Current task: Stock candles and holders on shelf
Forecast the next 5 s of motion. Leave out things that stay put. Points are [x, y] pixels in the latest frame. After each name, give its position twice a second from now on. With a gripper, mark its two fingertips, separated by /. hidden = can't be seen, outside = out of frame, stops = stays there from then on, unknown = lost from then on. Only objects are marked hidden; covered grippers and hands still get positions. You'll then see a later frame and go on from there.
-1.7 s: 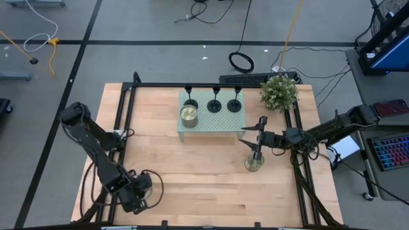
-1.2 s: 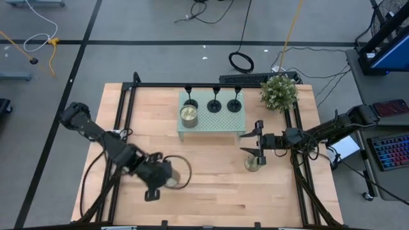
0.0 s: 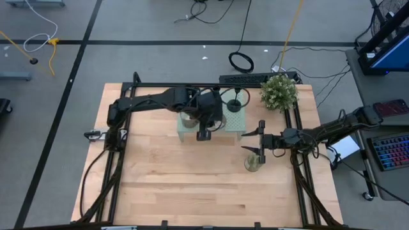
glass jar candle: [254, 162] [254, 162] [254, 162] [254, 162] [254, 162] [254, 162] [256, 162] [252, 156] [240, 142] [239, 119] [236, 116]
robot's left gripper: [213, 124]/[213, 124] [212, 121]/[212, 122] [211, 118]/[211, 119] [213, 117]/[213, 120] [217, 116]/[217, 119] [213, 120]/[213, 124] [202, 122]/[202, 126] [200, 123]/[200, 127] [199, 127]/[199, 131] stops
robot's right gripper: [241, 146]/[241, 135] [242, 146]/[242, 136] [242, 146]/[242, 136] [245, 157]/[242, 146] [251, 168]/[247, 158] [260, 169]/[256, 159] [260, 173]/[257, 167] [255, 171]/[255, 171] [242, 150]/[242, 149] [233, 125]/[233, 124] [231, 118]/[232, 117]

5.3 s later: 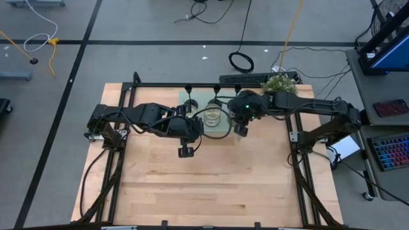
robot's left gripper: [198, 129]/[198, 133] [189, 120]/[190, 124] [164, 115]/[165, 119] [157, 127]/[157, 131] [153, 126]/[153, 129] [157, 130]/[157, 133] [158, 131]/[159, 135] stops
robot's right gripper: [231, 118]/[232, 114] [244, 114]/[245, 109] [258, 118]/[258, 115] [255, 127]/[255, 124] [252, 132]/[252, 130] [252, 134]/[252, 133] [253, 135]/[253, 135] [253, 135]/[253, 135] [254, 133]/[254, 133] stops

